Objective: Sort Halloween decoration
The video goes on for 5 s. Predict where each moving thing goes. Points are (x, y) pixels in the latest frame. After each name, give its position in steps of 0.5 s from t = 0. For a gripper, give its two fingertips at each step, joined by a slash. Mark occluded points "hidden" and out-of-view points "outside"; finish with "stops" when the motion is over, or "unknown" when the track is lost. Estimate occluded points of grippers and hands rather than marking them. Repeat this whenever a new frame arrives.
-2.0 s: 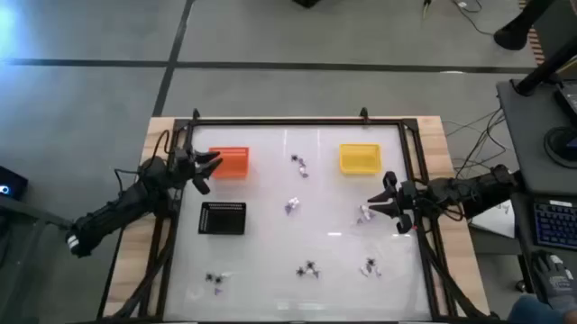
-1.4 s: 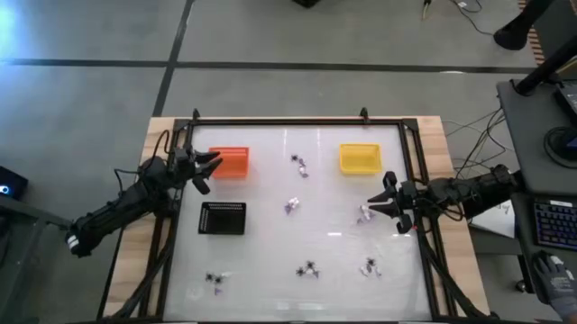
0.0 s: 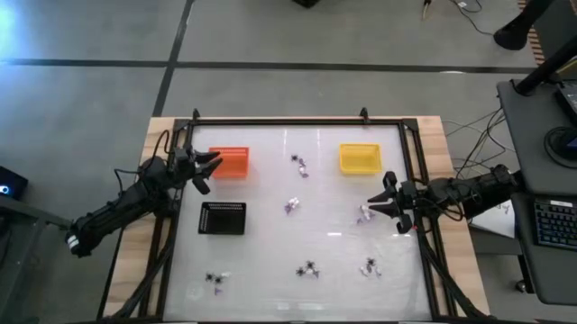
robot's left gripper: (221, 154)/(223, 159) (221, 154)/(223, 159) (221, 154)/(223, 159) (221, 154)/(223, 159) (221, 154)/(223, 159) (221, 153)/(223, 158) (220, 152)/(222, 157) (219, 151)/(222, 156) (220, 151)/(222, 155) (218, 140)/(221, 144) (209, 127)/(213, 131)
robot's right gripper: (365, 209)/(364, 205) (365, 209)/(364, 204) (365, 208)/(364, 203) (364, 197)/(364, 192) (365, 184)/(366, 181) (373, 164)/(375, 162) (375, 162)/(376, 160) (375, 162)/(376, 160) (375, 162)/(376, 161) (378, 159)/(379, 157) (380, 163)/(380, 159)

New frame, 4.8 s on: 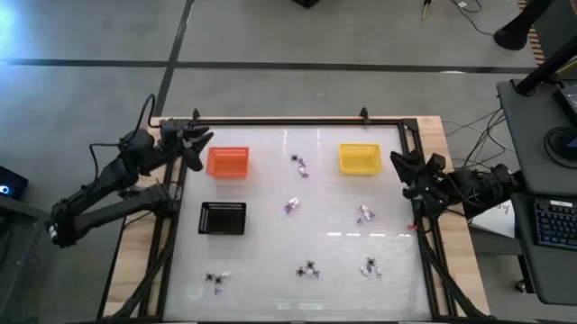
robot's left gripper: (211, 128)/(214, 132) (209, 130)/(213, 134) (204, 130)/(208, 135) (205, 139)/(209, 145) (206, 141)/(209, 146) (205, 144)/(208, 150) stops
robot's right gripper: (381, 160)/(382, 157) (381, 155)/(383, 150) (361, 157)/(367, 149) (324, 171)/(329, 163) (307, 173)/(310, 165) (304, 179)/(306, 171) (305, 174)/(307, 167) (305, 174)/(307, 167) (304, 177)/(306, 170) (305, 176)/(305, 176) (318, 169)/(318, 169)

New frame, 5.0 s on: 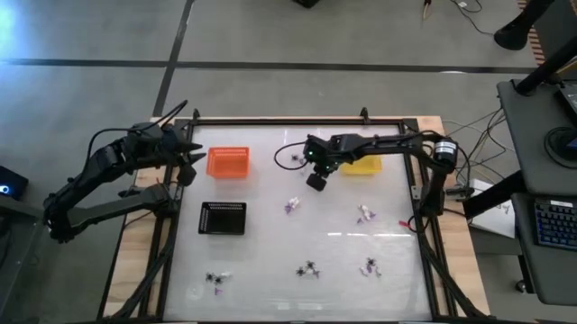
robot's left gripper: (203, 148)/(207, 154) (203, 149)/(207, 154) (208, 146)/(212, 152) (219, 153)/(221, 159) (243, 167)/(244, 173) (267, 187)/(268, 193) (279, 193)/(280, 198) (291, 197)/(292, 202) stops
robot's right gripper: (318, 169)/(318, 169) (344, 158)/(344, 158) (358, 162)/(360, 161) (358, 160)/(363, 156) (359, 159)/(364, 156) (361, 151)/(367, 148) stops

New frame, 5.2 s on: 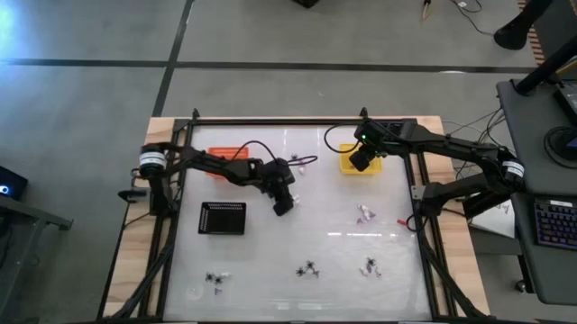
white ghost decoration: (295, 198) (277, 199) hidden hidden hidden (225, 216) stops
robot's left gripper: (293, 199)/(293, 199) (273, 200)/(273, 200) (241, 207)/(241, 207) (224, 214)/(224, 214) (219, 214)/(219, 218) (215, 211)/(215, 217) (214, 200)/(215, 205) (213, 195)/(213, 201) stops
robot's right gripper: (363, 149)/(368, 144) (362, 147)/(367, 143) (357, 144)/(363, 140) (354, 145)/(360, 142) (347, 139)/(353, 136) (322, 136)/(327, 134) (302, 141)/(306, 140) (290, 145)/(295, 143) (291, 153)/(295, 151) (293, 157)/(298, 154) (294, 160)/(298, 157)

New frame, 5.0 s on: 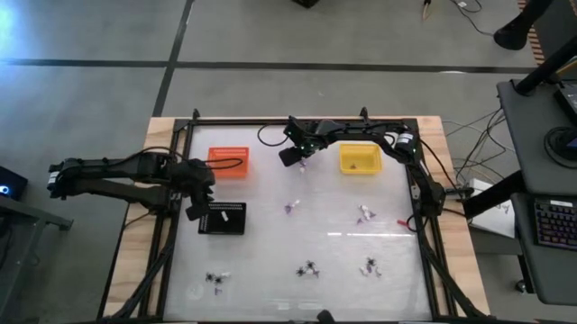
robot's right gripper: (294, 160)/(298, 157) (292, 158)/(292, 158) (264, 147)/(264, 147) (245, 149)/(245, 149) (238, 157)/(238, 157) (233, 159)/(236, 158) (256, 167)/(259, 164) (301, 172)/(304, 168) (325, 170)/(328, 165) (354, 178)/(359, 175) (358, 198)/(362, 196)

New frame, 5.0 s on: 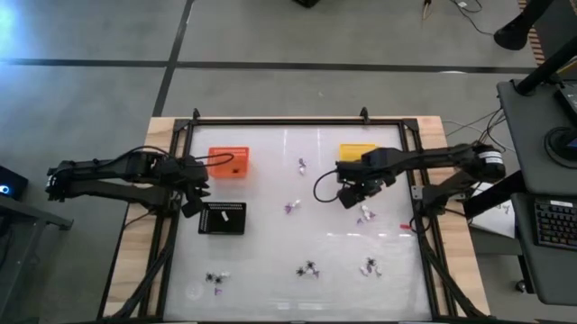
purple bat decoration: (360, 221) hidden hidden hidden hidden hidden hidden hidden hidden (349, 167) (349, 167)
robot's right gripper: (358, 198)/(362, 196) (359, 219)/(362, 216) (358, 219)/(361, 216) (358, 220)/(362, 218) (360, 221)/(361, 220) (349, 218)/(349, 218) (342, 184)/(342, 184) (349, 162)/(350, 162) (357, 157)/(358, 157) (356, 157)/(360, 155) (340, 159)/(345, 157)

